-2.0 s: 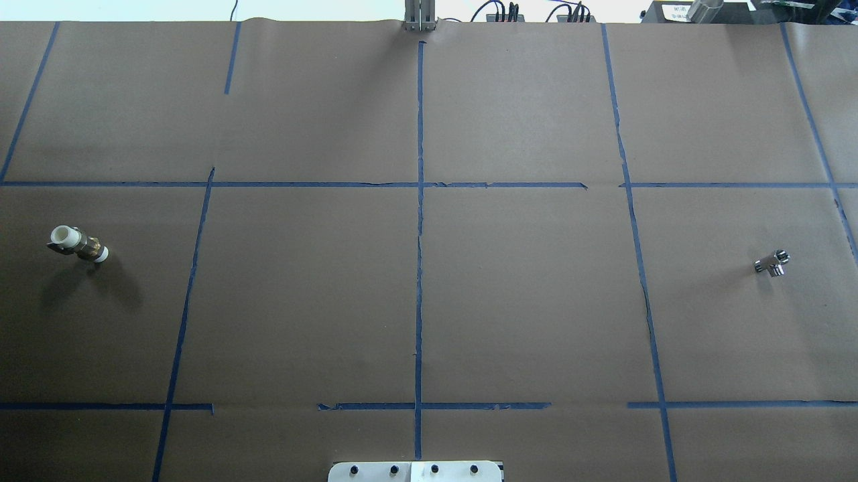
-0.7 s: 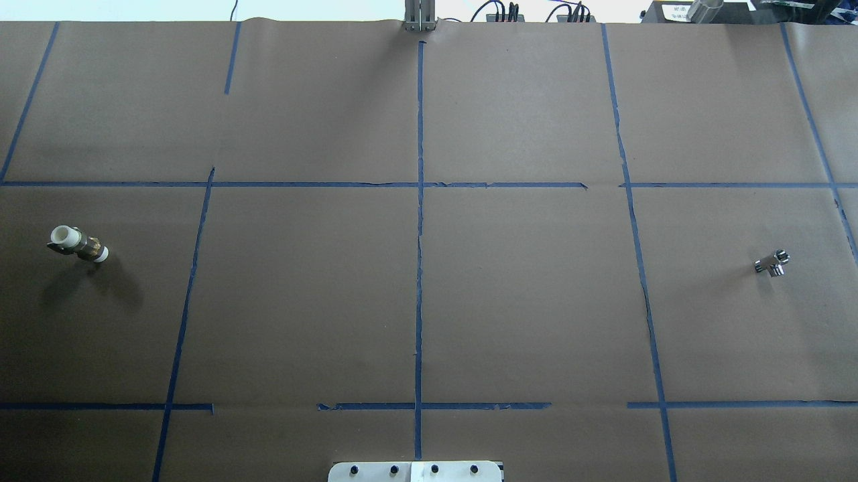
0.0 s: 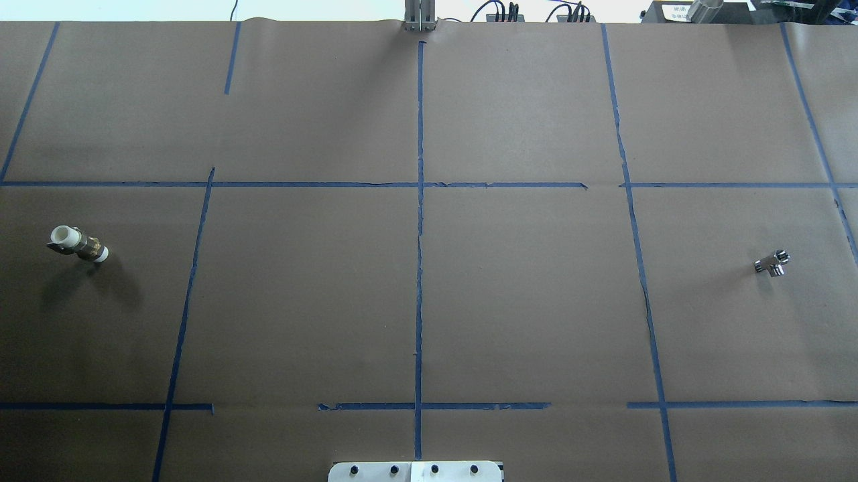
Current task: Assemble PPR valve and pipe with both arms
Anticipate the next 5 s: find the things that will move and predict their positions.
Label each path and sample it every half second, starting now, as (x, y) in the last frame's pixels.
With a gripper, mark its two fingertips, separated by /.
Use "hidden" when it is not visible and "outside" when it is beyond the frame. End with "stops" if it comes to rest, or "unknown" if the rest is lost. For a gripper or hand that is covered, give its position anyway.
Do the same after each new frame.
white and brass PPR valve: (79, 245) (79, 245) (79, 245) (79, 245) (79, 245) (79, 245) (114, 237) (166, 226) (219, 214) (345, 233) (399, 257)
robot's left gripper: outside (9, 232)/(62, 235) (31, 241)/(84, 245) (41, 247)/(89, 251) (40, 248)/(87, 253) (44, 250)/(83, 254) (55, 248)/(74, 250) (82, 225)/(103, 225) (200, 214)/(221, 215) (330, 230)/(352, 232) (391, 254)/(411, 257)

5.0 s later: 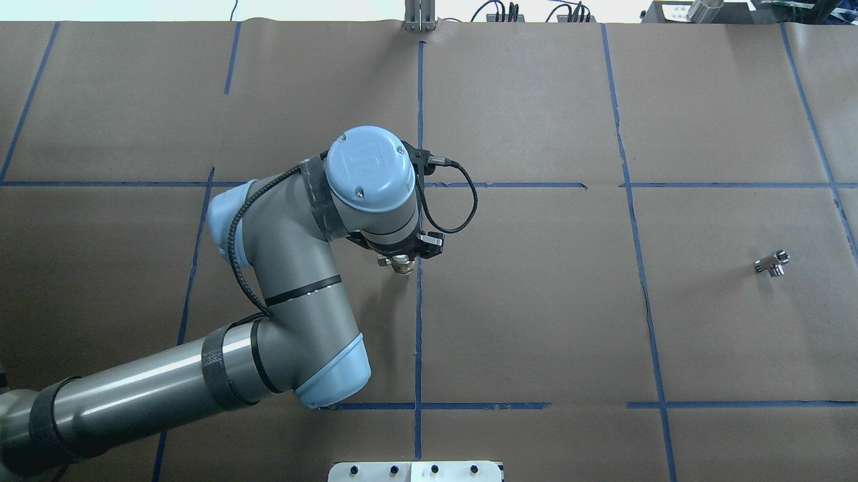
robot's left gripper: (391, 254)/(411, 257) (409, 254)/(428, 257) (399, 254)/(437, 260) (394, 249)/(444, 257) (338, 223)/(391, 234) (189, 192)/(242, 207) outside/(12, 198) outside outside stops
robot's right gripper: outside outside outside outside outside outside outside (796, 216)/(843, 209) (737, 254)/(783, 246) (751, 274)/(793, 257) (754, 277)/(795, 261)

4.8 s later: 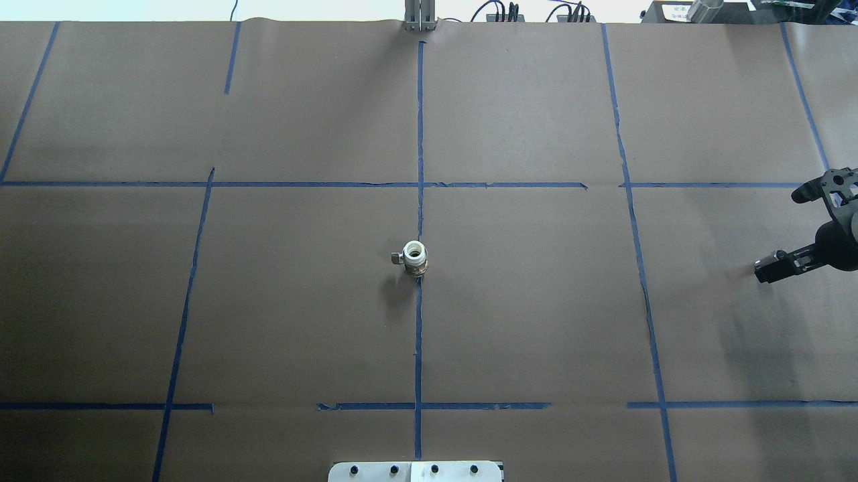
chrome pipe fitting: (772, 262) (772, 262) (772, 262) (772, 262) (772, 262) (772, 261) (771, 244) (678, 221) (575, 214) (479, 235) (437, 247)
robot's right gripper: (754, 277)/(795, 260) (752, 276)/(793, 260) (747, 272)/(786, 256) (749, 272)/(786, 257) (752, 272)/(786, 258) (764, 262)/(777, 257) (763, 244)/(775, 239) (698, 210)/(711, 206) (561, 207)/(576, 205) (461, 231)/(478, 231) (429, 246)/(447, 246)

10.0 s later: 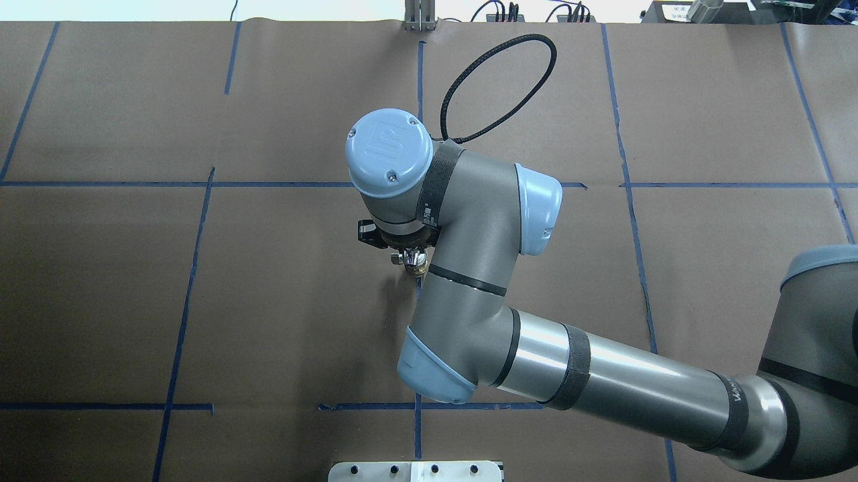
robot's right gripper: (401, 249)/(418, 249) (402, 250)/(418, 249) (395, 249)/(425, 248) (385, 242)/(435, 241) (414, 188)/(471, 187) (543, 144)/(597, 135) (712, 158)/(759, 137) outside outside outside outside

